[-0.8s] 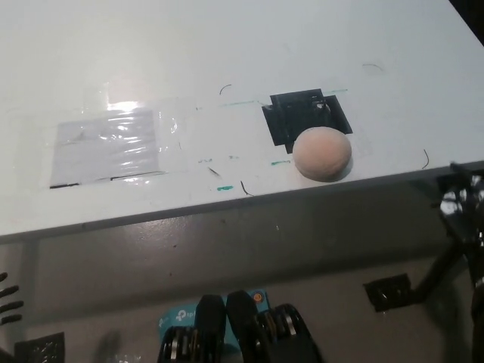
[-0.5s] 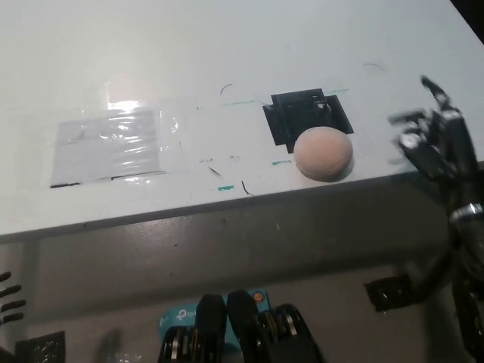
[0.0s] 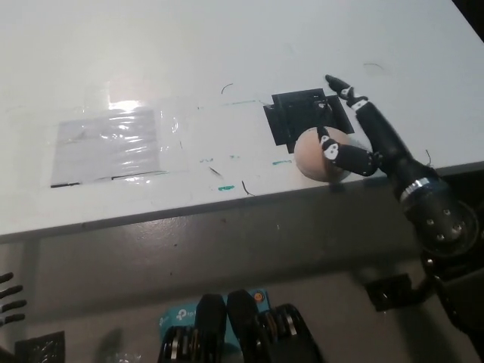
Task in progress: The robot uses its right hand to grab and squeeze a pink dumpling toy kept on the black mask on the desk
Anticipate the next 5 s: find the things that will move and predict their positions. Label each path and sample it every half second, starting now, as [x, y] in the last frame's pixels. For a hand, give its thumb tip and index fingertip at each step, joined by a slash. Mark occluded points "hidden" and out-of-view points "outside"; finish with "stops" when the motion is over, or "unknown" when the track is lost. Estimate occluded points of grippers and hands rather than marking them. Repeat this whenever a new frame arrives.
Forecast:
pink dumpling toy: [322, 154] [319, 148] [310, 147] [298, 153] [305, 152] [330, 89] [335, 78] [337, 111] [340, 127] [346, 127] [345, 127]
right robot hand: [321, 127]/[327, 76] [312, 125]/[319, 93] [298, 127]/[306, 103] [283, 132]/[290, 111] [285, 132]/[295, 121] [320, 59]/[319, 51] [326, 42]/[315, 50] [322, 87]/[315, 71] [302, 121]/[312, 71] [294, 139]/[306, 80] [322, 123]/[326, 71]
left robot hand: [0, 278]/[12, 275] [0, 278]/[13, 275] [0, 276]/[13, 272] [0, 272]/[14, 266] [0, 273]/[13, 267] [0, 273]/[14, 268] [0, 271]/[13, 265] [0, 270]/[12, 264] [0, 271]/[13, 265] [0, 272]/[13, 267] [0, 274]/[14, 269]

